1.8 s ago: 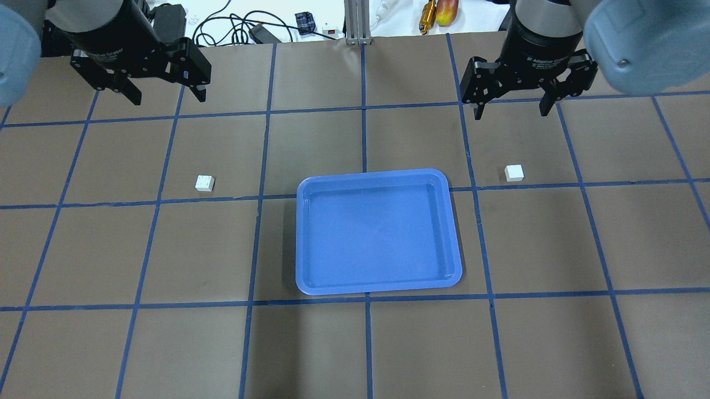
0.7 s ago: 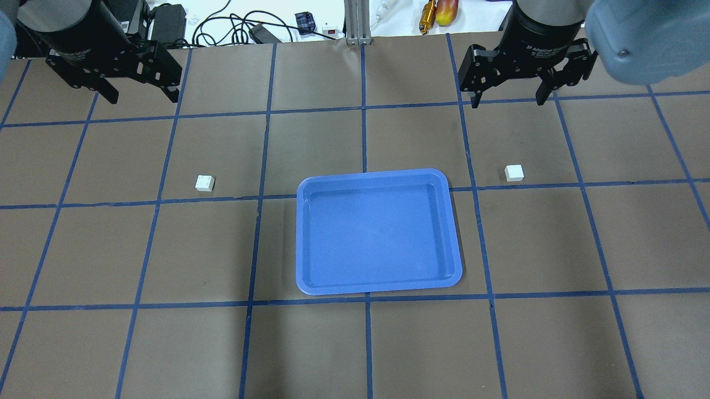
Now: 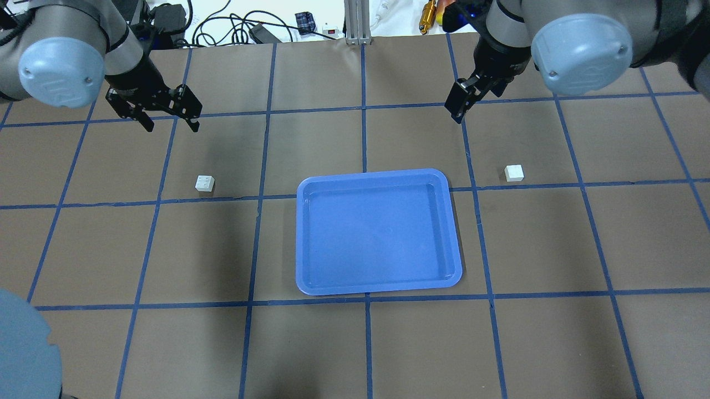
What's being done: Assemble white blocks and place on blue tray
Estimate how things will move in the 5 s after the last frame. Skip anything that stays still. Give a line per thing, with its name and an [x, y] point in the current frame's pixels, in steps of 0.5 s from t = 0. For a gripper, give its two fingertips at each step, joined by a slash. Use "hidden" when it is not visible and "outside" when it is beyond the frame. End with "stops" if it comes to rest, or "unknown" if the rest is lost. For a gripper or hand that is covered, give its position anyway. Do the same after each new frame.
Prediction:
small white block: [204, 183] [204, 183] [204, 183] [204, 183] [204, 183] [205, 182] [208, 178] [237, 173] [284, 182] [323, 196] [340, 213]
small white block: [514, 173] [514, 173] [514, 173] [514, 173] [514, 173] [514, 173] [514, 174] [514, 172] [502, 162] [470, 167] [433, 183]
robot's left gripper: [154, 130]/[196, 130] [164, 165]/[201, 166] [175, 178]/[209, 179] [185, 183]/[216, 185] [194, 185]/[218, 187] [202, 185]/[216, 186] [202, 180]/[216, 181] [230, 175]/[244, 173] [280, 189]/[294, 181] [320, 206]/[329, 193] [344, 220]/[347, 206]
robot's right gripper: [458, 119]/[494, 95] [508, 138]/[528, 108] [539, 164]/[546, 130] [544, 184]/[540, 148] [531, 194]/[527, 160] [522, 197]/[518, 165] [516, 192]/[513, 166] [513, 182]/[512, 169] [505, 167]/[504, 153] [475, 172]/[472, 158] [430, 192]/[425, 177]

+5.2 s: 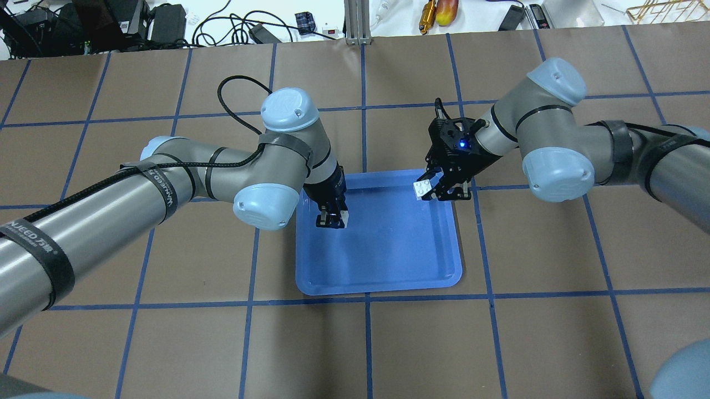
small white block: [339, 218] [343, 224] [354, 230] [361, 231] stops
small white block: [423, 188] [411, 202] [402, 210] [400, 212] [399, 217] [393, 222] [383, 227] [378, 229] stops
robot's left gripper: [341, 226]/[343, 212] [344, 233]/[345, 219] [357, 240]/[358, 226] [362, 242]/[364, 228] [362, 242]/[364, 228] [362, 242]/[365, 217] [349, 227]/[356, 198] [317, 215]/[341, 184] [313, 208]/[343, 190] [323, 217]/[339, 212] [333, 218]/[343, 215]
robot's right gripper: [423, 198]/[419, 183] [411, 211]/[408, 196] [401, 218]/[398, 203] [400, 219]/[397, 205] [399, 225]/[397, 210] [395, 230]/[395, 215] [380, 235]/[380, 220] [374, 236]/[374, 221] [373, 237]/[373, 222] [373, 238]/[373, 222] [376, 245]/[377, 208]

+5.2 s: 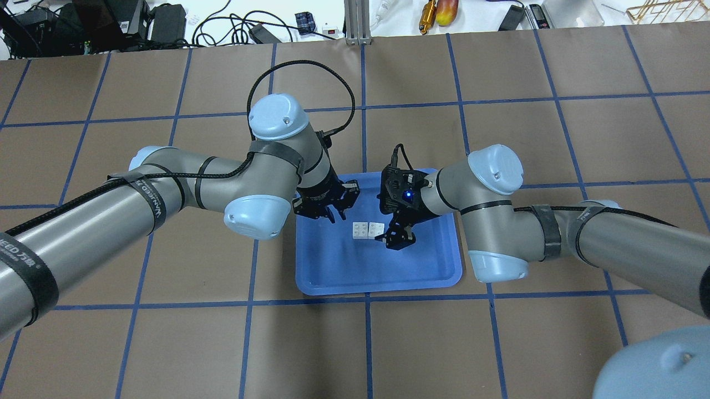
robot's left gripper: [334, 220]/[344, 217] [337, 226]/[347, 222] [344, 230]/[353, 227] [339, 233]/[347, 231] [341, 233]/[347, 231] [345, 233]/[351, 231] [348, 234]/[354, 232] [350, 233]/[356, 231] [339, 208]/[347, 205] [308, 195]/[317, 192] [247, 187]/[259, 186]
robot's right gripper: [376, 236]/[379, 197] [386, 192]/[392, 155] [420, 164]/[428, 128] [456, 118]/[473, 82] [474, 106]/[518, 83] [485, 87]/[541, 70] [489, 91]/[546, 81] [486, 104]/[545, 102] stops

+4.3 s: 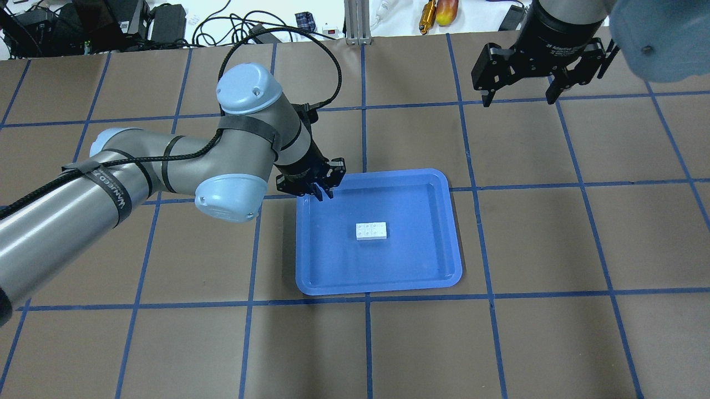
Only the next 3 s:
robot's left gripper: [322, 198]/[331, 195] [270, 189]/[280, 187] [214, 180]/[229, 179] [180, 165]/[202, 163] [154, 143]/[206, 139] [144, 124]/[203, 120] [145, 124]/[204, 121]

